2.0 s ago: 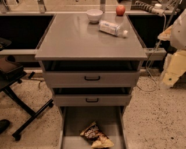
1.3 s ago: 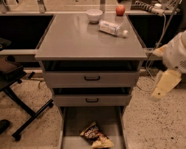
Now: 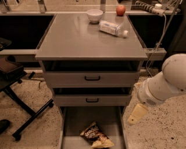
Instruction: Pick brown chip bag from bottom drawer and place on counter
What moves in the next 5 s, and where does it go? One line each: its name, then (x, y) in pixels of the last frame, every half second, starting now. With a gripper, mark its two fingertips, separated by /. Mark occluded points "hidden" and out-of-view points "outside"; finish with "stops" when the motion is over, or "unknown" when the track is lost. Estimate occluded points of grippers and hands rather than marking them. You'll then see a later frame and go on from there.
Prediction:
robot gripper with yellow fingers: (129, 123)/(135, 85) (117, 128)/(127, 93) (105, 132)/(118, 101) (104, 131)/(118, 101) (103, 132)/(118, 104) (98, 135)/(111, 109) (96, 136)/(110, 112) (96, 139)/(110, 114) (96, 142)/(109, 119) (95, 146)/(109, 123) (95, 147)/(108, 128)

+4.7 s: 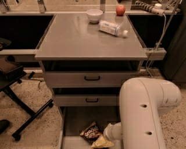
brown chip bag: (97, 136) (97, 136) (97, 136) (97, 136) (96, 137) (97, 133) (94, 126) (95, 125) (96, 119) (97, 110) (99, 101)
robot gripper with yellow fingers: (95, 146)/(109, 125) (95, 148)/(107, 130) (95, 148)/(107, 132) (95, 147)/(104, 136) (96, 145)/(100, 139) (95, 139)/(99, 135) (91, 132)/(96, 127) (92, 131)/(97, 126) (94, 124)/(98, 120) (95, 115)/(100, 111) (96, 107)/(101, 101)

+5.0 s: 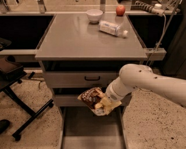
brown chip bag: (99, 101) (101, 98) (104, 95) (104, 87) (98, 70) (97, 66) (97, 53) (93, 34) (88, 25) (84, 27) (85, 29)
robot gripper with yellow fingers: (96, 107)/(101, 101) (99, 104)/(104, 98) (101, 101)/(106, 95) (101, 94)/(106, 88) (96, 77)/(101, 72) (95, 73)/(101, 68) (96, 59)/(101, 54) (92, 41)/(98, 36) (88, 31)/(93, 26) (84, 32)/(89, 27) (84, 34)/(88, 29)

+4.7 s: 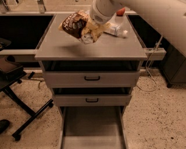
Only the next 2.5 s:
brown chip bag: (84, 27) (85, 30) (88, 34) (90, 39) stops
robot gripper with yellow fingers: (83, 32)/(88, 28) (84, 34)/(89, 30) (86, 39)/(90, 35) (88, 44)/(92, 40) (88, 47)/(92, 43) (88, 48)/(92, 43)

